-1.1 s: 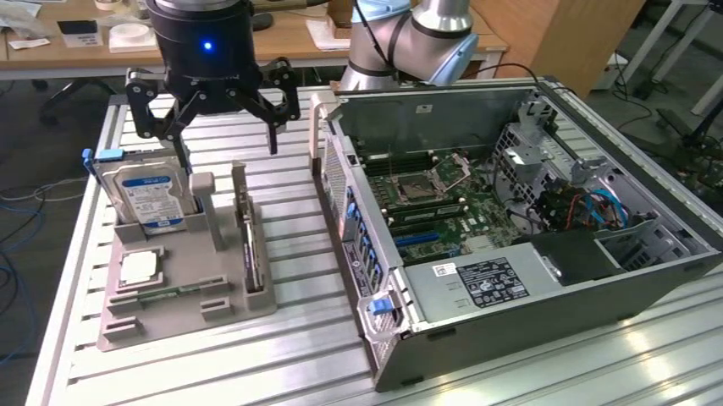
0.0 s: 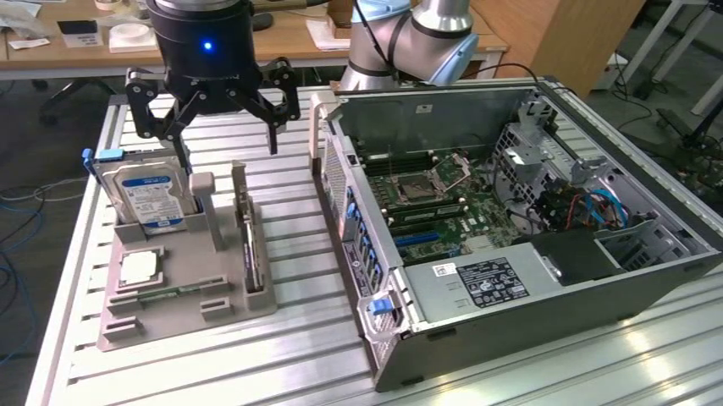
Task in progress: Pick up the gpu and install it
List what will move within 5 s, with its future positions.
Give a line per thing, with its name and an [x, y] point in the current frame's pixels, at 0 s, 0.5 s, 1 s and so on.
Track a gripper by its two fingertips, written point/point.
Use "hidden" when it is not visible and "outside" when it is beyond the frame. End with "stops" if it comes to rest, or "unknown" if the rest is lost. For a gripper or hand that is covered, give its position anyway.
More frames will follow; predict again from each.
black two-finger gripper: [185, 166]/[273, 153] [193, 167]/[267, 157] [202, 168]/[260, 160] [210, 170]/[254, 164] [215, 170]/[250, 166] [213, 170]/[251, 165] [210, 170]/[253, 165] [203, 169]/[259, 161] [185, 166]/[273, 153] stops

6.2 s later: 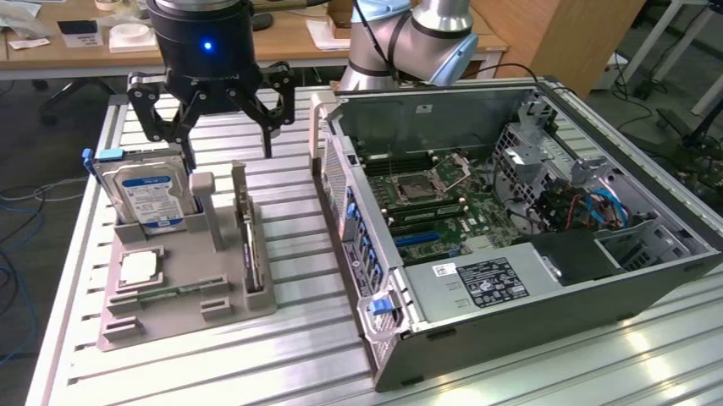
black two-finger gripper: [192, 168]/[269, 158] [200, 169]/[262, 161] [200, 169]/[262, 161] [200, 170]/[262, 162] [200, 171]/[261, 164] [200, 175]/[262, 167] [202, 180]/[263, 173] [203, 186]/[263, 178] [204, 192]/[263, 184] [206, 196]/[264, 188] [207, 200]/[264, 192]

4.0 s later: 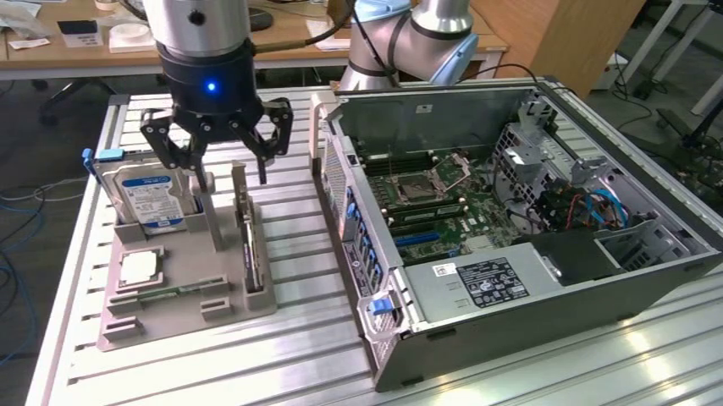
black two-finger gripper: [204, 192]/[263, 184] [206, 196]/[264, 188] [207, 200]/[264, 192] [208, 204]/[264, 196] [209, 208]/[264, 200] [209, 211]/[265, 203] [210, 216]/[265, 208] [211, 223]/[266, 215] [213, 229]/[267, 221] [214, 234]/[268, 226] [215, 237]/[268, 230]

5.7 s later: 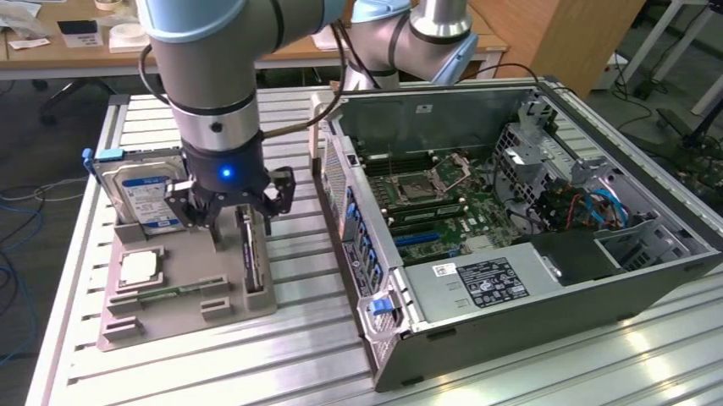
black two-finger gripper: [216, 242]/[269, 235] [217, 246]/[269, 239] [218, 250]/[269, 243] [219, 254]/[269, 246] [220, 258]/[270, 250] stops

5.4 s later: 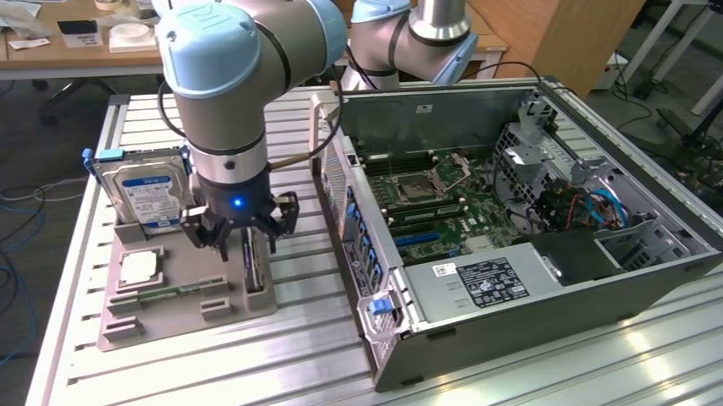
black two-finger gripper: [225, 262]/[273, 254] [225, 261]/[273, 253] [225, 261]/[273, 253] [229, 261]/[269, 254] [236, 261]/[263, 256] [240, 261]/[259, 257] [241, 261]/[259, 257] [241, 260]/[259, 257] [241, 259]/[259, 255] [239, 251]/[257, 247] [236, 242]/[256, 238]

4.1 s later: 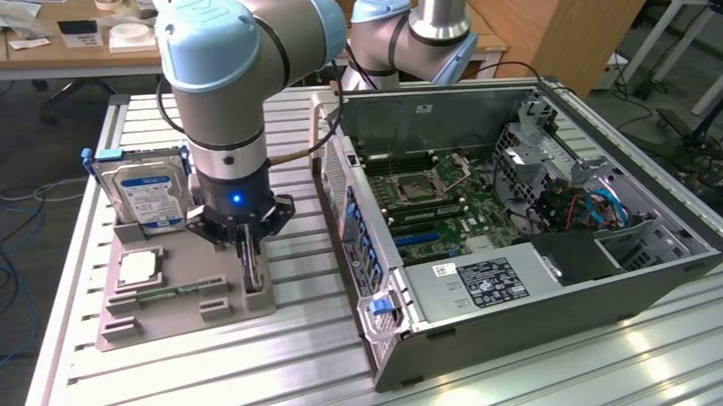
graphics card: [245, 230] [243, 223] [242, 217] [240, 210] [238, 203] [236, 193] [235, 183] [233, 173] [229, 155] [226, 137] [223, 117]
black two-finger gripper: [241, 258]/[259, 255] [238, 249]/[257, 246] [236, 240]/[255, 236] [233, 230]/[254, 227] [230, 221]/[252, 218] [228, 208]/[250, 205] [225, 195]/[249, 191] [223, 182]/[247, 178] [219, 165]/[245, 163] [216, 150]/[243, 148] [212, 134]/[241, 131]

